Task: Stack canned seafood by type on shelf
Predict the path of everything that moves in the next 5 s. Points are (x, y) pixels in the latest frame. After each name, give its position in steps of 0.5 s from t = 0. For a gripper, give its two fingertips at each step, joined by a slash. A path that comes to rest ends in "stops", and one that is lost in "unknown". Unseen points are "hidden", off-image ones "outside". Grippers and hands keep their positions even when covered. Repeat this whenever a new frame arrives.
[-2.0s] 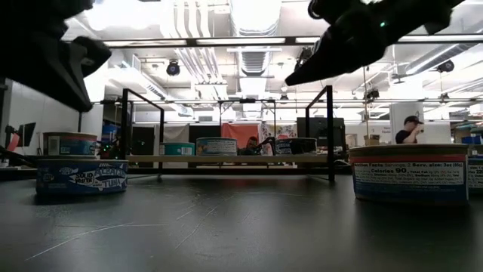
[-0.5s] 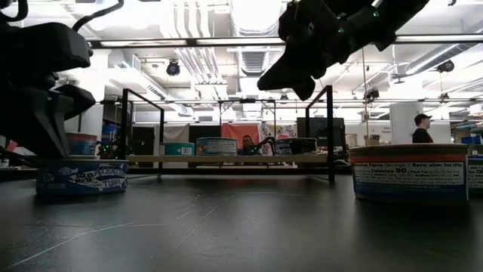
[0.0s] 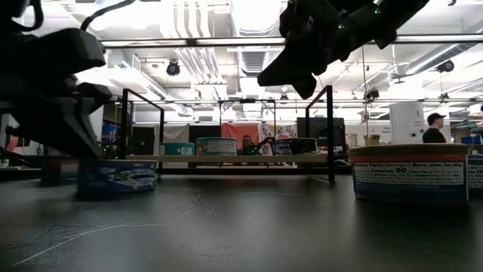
blue albacore tuna can: (117, 177) (128, 176) (131, 176) (131, 176) (138, 176) (149, 176) (155, 176) (163, 176) (169, 176) (172, 176) (175, 171)
left gripper: (101, 157)/(95, 160) (109, 145)/(103, 148) (121, 130)/(116, 134) (122, 135)/(118, 139) (128, 152)/(123, 155) (137, 154)/(132, 157) (135, 145)/(131, 151) (134, 151)/(130, 157) (135, 158)/(131, 164) (141, 145)/(136, 150) (146, 102)/(143, 108)
right gripper: (257, 79)/(260, 85) (242, 89)/(246, 95) (219, 109)/(223, 115) (206, 124)/(210, 130) (212, 135)/(216, 140) (217, 143)/(222, 148) (217, 143)/(222, 148) (213, 140)/(219, 145) (200, 139)/(205, 145) (192, 151)/(198, 156) (196, 158)/(203, 162)

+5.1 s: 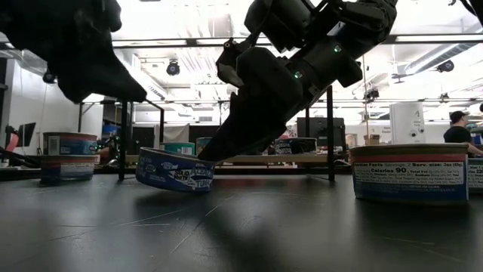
blue albacore tuna can: (175, 170) (175, 169) (175, 169) (176, 168) (176, 167) (177, 167) (178, 166) (180, 165) (193, 136) (210, 99) (229, 40)
left gripper: (146, 94)/(143, 101) (140, 114)/(126, 135) (146, 135)/(122, 161) (152, 136)/(127, 164) (157, 131)/(133, 160) (163, 134)/(139, 163) (169, 139)/(145, 170) (175, 145)/(151, 176) (186, 120)/(168, 142) (201, 87)/(186, 102) (210, 26)/(211, 49)
right gripper: (197, 158)/(203, 162) (198, 158)/(204, 162) (199, 158)/(205, 162) (200, 158)/(206, 162) (201, 158)/(207, 162) (202, 158)/(208, 163) (203, 159)/(209, 163) (204, 159)/(210, 164) (223, 142)/(228, 146) (241, 116)/(246, 121) (271, 25)/(276, 30)

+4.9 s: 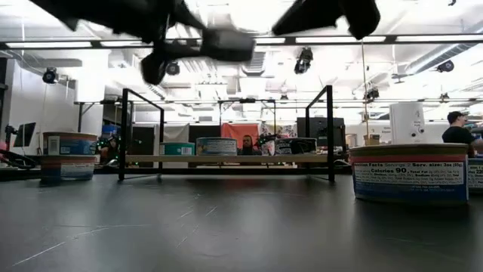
blue albacore tuna can: (228, 45) (235, 11) (236, 12) (238, 12) (239, 11) (246, 11) (266, 44) (275, 67) (281, 85) (287, 104) (291, 110)
left gripper: (209, 31)/(209, 52) (214, 1)/(223, 31) (215, 1)/(225, 32) (217, 0)/(227, 32) (219, 0)/(230, 32) (216, 0)/(228, 32) (203, 0)/(215, 18) (199, 11)/(205, 26) (197, 24)/(198, 39) (195, 37)/(191, 52) (195, 40)/(189, 54)
right gripper: (272, 29)/(276, 35) (270, 1)/(272, 9) (273, 0)/(267, 12) (265, 0)/(260, 18) (257, 0)/(253, 23) (258, 0)/(258, 22) (269, 34)/(275, 52) (276, 58)/(282, 72) (282, 77)/(287, 88) (288, 96)/(291, 104) (292, 103)/(294, 111)

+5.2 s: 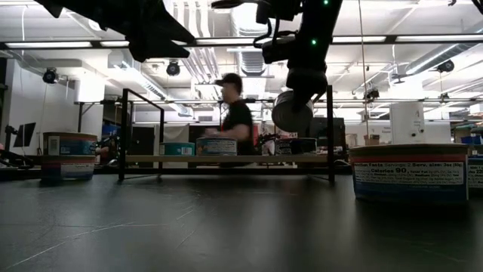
blue albacore tuna can: (292, 112) (295, 115) (299, 121) (297, 127) stops
left gripper: (195, 40)/(189, 54) (195, 40)/(189, 54) (195, 40)/(189, 54) (195, 40)/(189, 54) (195, 40)/(189, 54) (193, 42)/(188, 58) (189, 37)/(187, 56) (185, 29)/(187, 52) (181, 21)/(186, 48) (182, 30)/(184, 59) (173, 59)/(171, 87)
right gripper: (293, 104)/(295, 113) (296, 108)/(298, 115) (298, 113)/(300, 121) (298, 119)/(297, 127) (298, 121)/(296, 129) (297, 116)/(294, 120) (293, 98)/(292, 102) (289, 78)/(290, 83) (285, 58)/(288, 63) (299, 85)/(303, 91) (302, 90)/(306, 96)

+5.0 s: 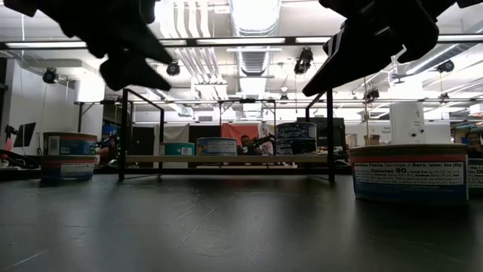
left gripper: (173, 61)/(171, 88) (92, 97)/(85, 99) (78, 112)/(72, 112) (68, 125)/(63, 125) (76, 135)/(71, 135) (72, 134)/(66, 134) (76, 129)/(69, 129) (80, 124)/(72, 124) (100, 108)/(94, 109) (100, 97)/(95, 98) (85, 103)/(79, 104)
right gripper: (303, 91)/(306, 96) (301, 90)/(306, 95) (301, 90)/(306, 95) (301, 90)/(306, 95) (301, 90)/(306, 95) (301, 90)/(306, 95) (301, 90)/(306, 96) (301, 91)/(306, 96) (288, 78)/(292, 84) (262, 73)/(266, 80) (236, 83)/(239, 90)

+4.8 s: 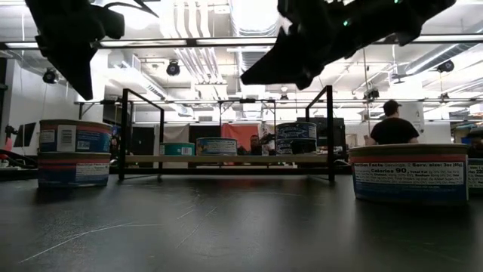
pink and blue can with barcode: (75, 137) (75, 137) (75, 137) (92, 136) (119, 134) (125, 134) (126, 134) (121, 134) stops
pink and blue can with white text panel: (73, 170) (73, 170) (73, 170) (90, 170) (117, 171) (123, 171) (125, 171) (120, 171) stops
left gripper: (92, 98)/(86, 100) (75, 109)/(69, 110) (58, 120)/(51, 119) (65, 128)/(58, 128) (91, 124)/(86, 125) (104, 106)/(98, 108) (117, 100)/(111, 103) (109, 89)/(104, 92) (111, 80)/(105, 84) (124, 58)/(120, 64) (125, 59)/(121, 65)
right gripper: (241, 78)/(244, 85) (228, 91)/(232, 98) (215, 104)/(219, 110) (210, 117)/(215, 123) (207, 119)/(212, 125) (202, 110)/(206, 117) (172, 96)/(177, 103) (152, 110)/(156, 117) (149, 112)/(153, 118) (146, 104)/(150, 111) (145, 105)/(149, 112)

